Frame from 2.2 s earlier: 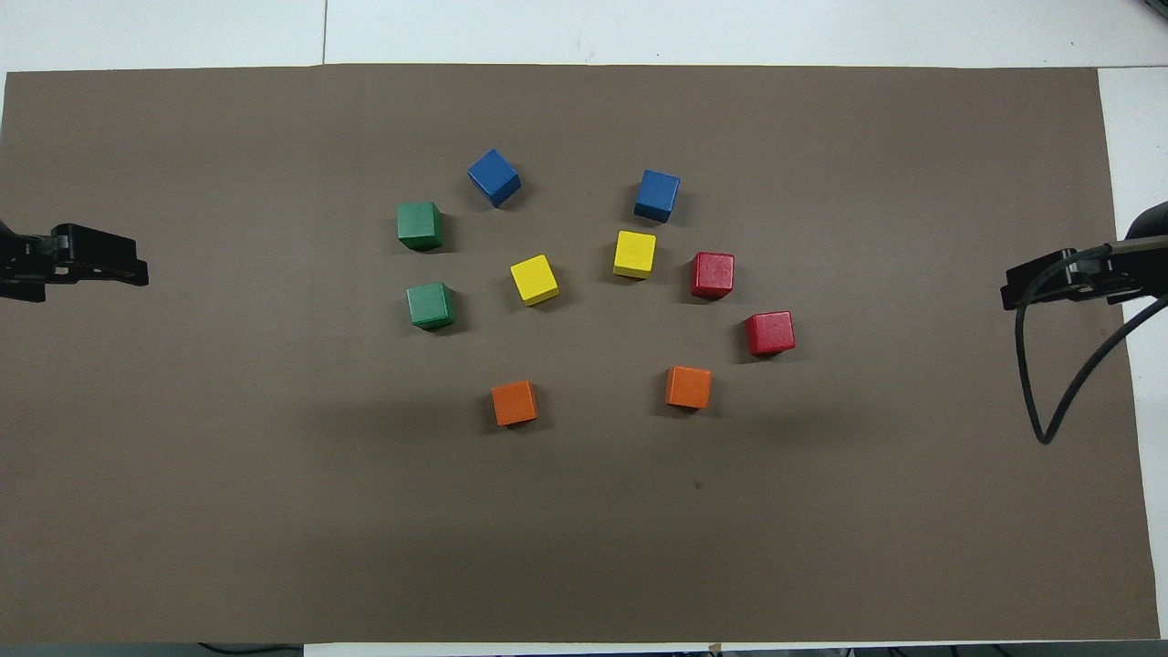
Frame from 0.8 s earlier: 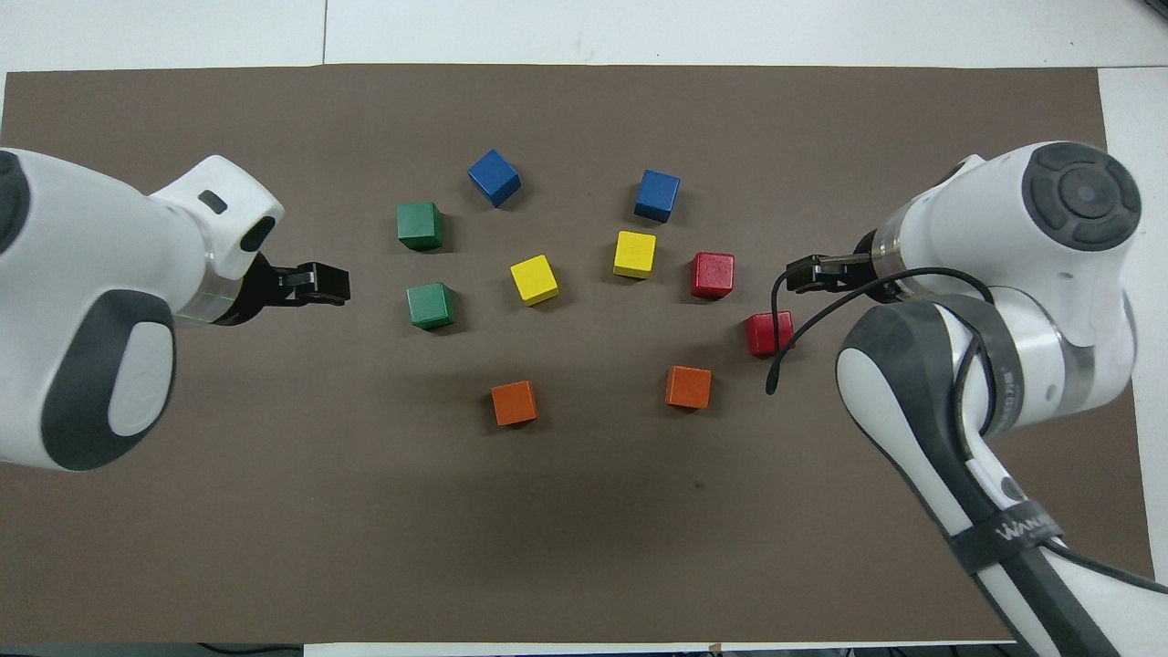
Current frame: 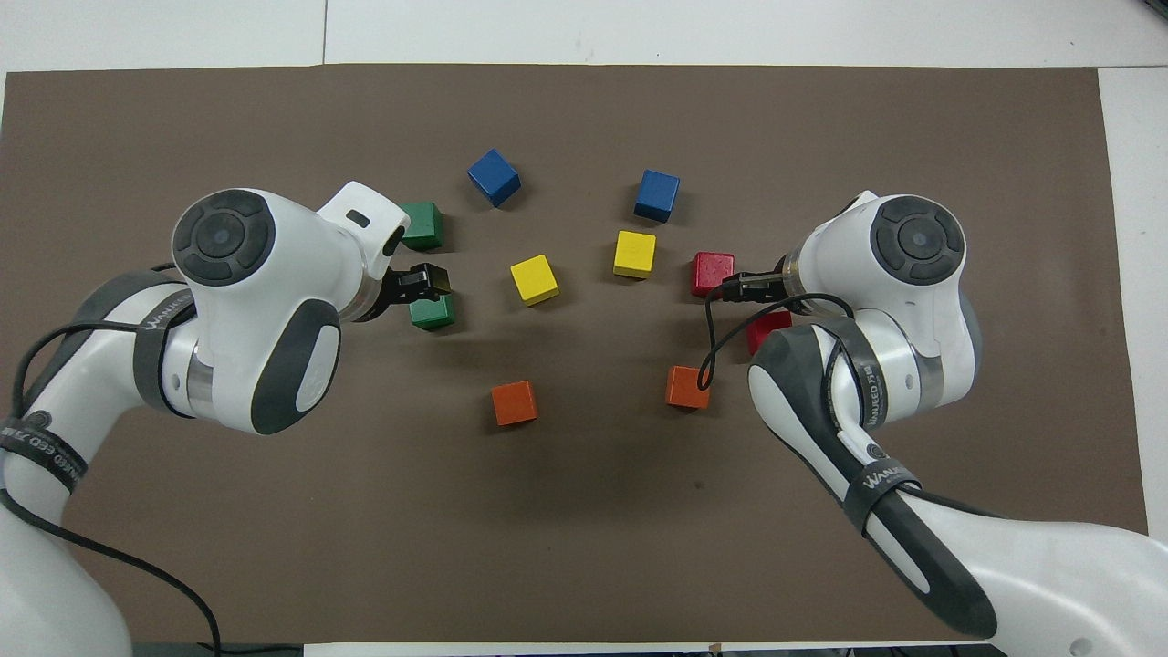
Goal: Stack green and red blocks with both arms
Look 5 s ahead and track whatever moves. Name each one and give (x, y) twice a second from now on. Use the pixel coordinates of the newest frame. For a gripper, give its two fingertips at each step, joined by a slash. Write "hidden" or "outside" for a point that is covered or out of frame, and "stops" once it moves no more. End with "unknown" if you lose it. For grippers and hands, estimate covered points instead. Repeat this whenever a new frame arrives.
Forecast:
green block: (431, 307) (431, 307) (431, 307) (436, 307) (433, 304) (363, 283) (290, 291) (216, 300) (159, 307) stops
red block: (770, 332) (770, 332) (771, 335) (885, 283) (927, 287) (927, 287) (928, 285) (928, 283) (929, 281) hidden (929, 281)
robot's left gripper: (429, 288)/(361, 304) (474, 301)/(411, 315) (471, 305)/(410, 320) (469, 294)/(414, 306) (457, 291)/(420, 296) (379, 272)/(340, 277) (208, 283)/(166, 284) (166, 297)/(127, 295) (178, 300)/(141, 298) (182, 298)/(142, 296) (188, 295)/(124, 291)
robot's right gripper: (806, 291)/(740, 292) (800, 309)/(736, 310) (781, 317)/(743, 318) (904, 263)/(864, 268) (949, 263)/(911, 265) (948, 265)/(910, 265) (948, 266)/(910, 264) (969, 270)/(904, 267) (944, 227)/(867, 225) (812, 231)/(737, 236) (757, 245)/(689, 235)

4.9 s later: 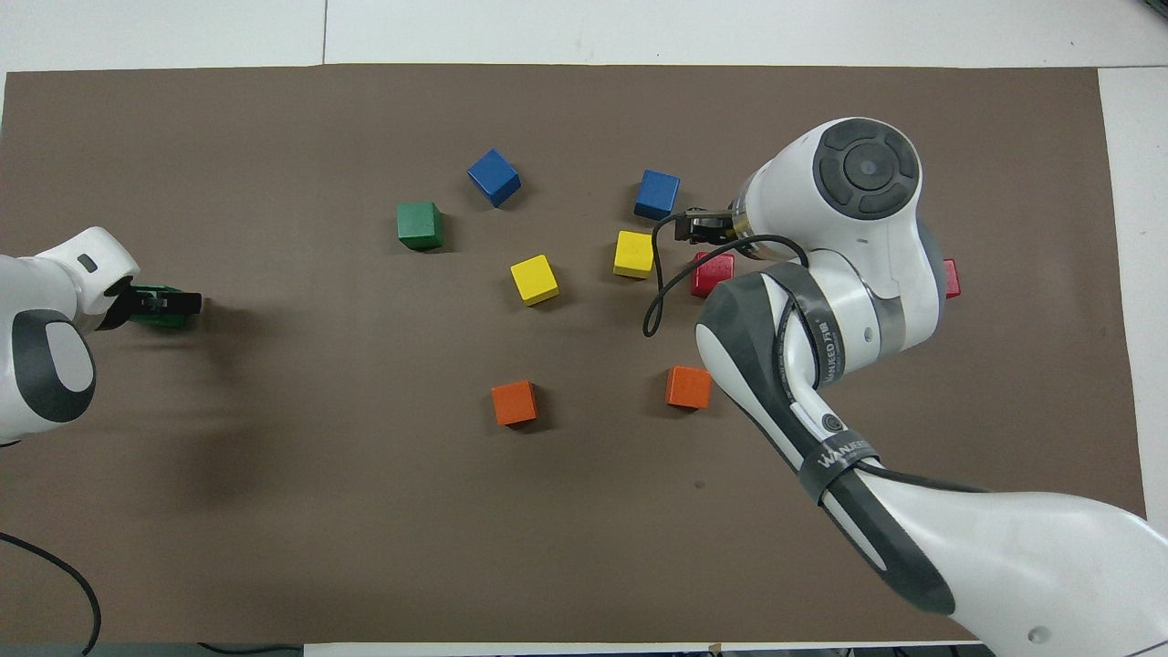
green block: (420, 226) (420, 226) (420, 226) (420, 226) (420, 226) (420, 226) (406, 227) (333, 215) (180, 249) (111, 284) (111, 293)
red block: (712, 274) (712, 274) (712, 274) (712, 276) (731, 265) (769, 236) (893, 229) (961, 248) (957, 258) (955, 264) (956, 270)
robot's left gripper: (191, 298)/(127, 294) (151, 252)/(81, 245) (277, 204)/(205, 204) (399, 198)/(332, 198) (434, 199)/(370, 198) (437, 209)/(375, 207) (428, 212)/(391, 211) (360, 200)/(321, 201) (176, 244)/(133, 237) (143, 275)/(103, 265) (139, 285)/(100, 273)
robot's right gripper: (765, 240)/(695, 234) (753, 251)/(688, 237) (750, 258)/(687, 242) (744, 268)/(683, 252) (737, 280)/(690, 268) (786, 248)/(747, 244) (907, 223)/(864, 228) (975, 238)/(935, 244) (972, 255)/(932, 261) (968, 260)/(930, 265) (970, 266)/(932, 270)

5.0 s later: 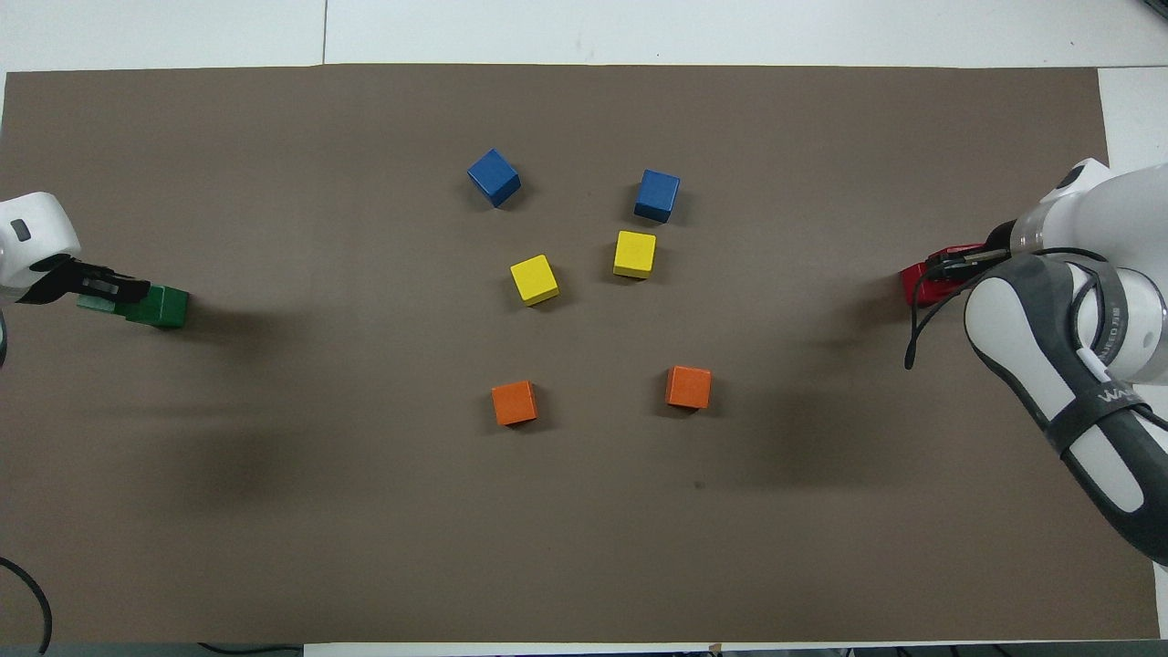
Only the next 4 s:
robot's left gripper: (138, 285)/(98, 274) (149, 291)/(111, 281) (147, 285)/(108, 275) (161, 295)/(97, 278) (124, 264)/(54, 245) (95, 241)/(12, 241) (75, 272)/outside (69, 310)/outside (106, 318)/(10, 332)
robot's right gripper: (971, 267)/(932, 271) (966, 273)/(928, 277) (963, 272)/(925, 278) (962, 272)/(925, 278) (962, 272)/(925, 278) (981, 269)/(915, 280) (994, 256)/(926, 268) (1073, 268)/(985, 283) (1108, 294)/(1013, 307)

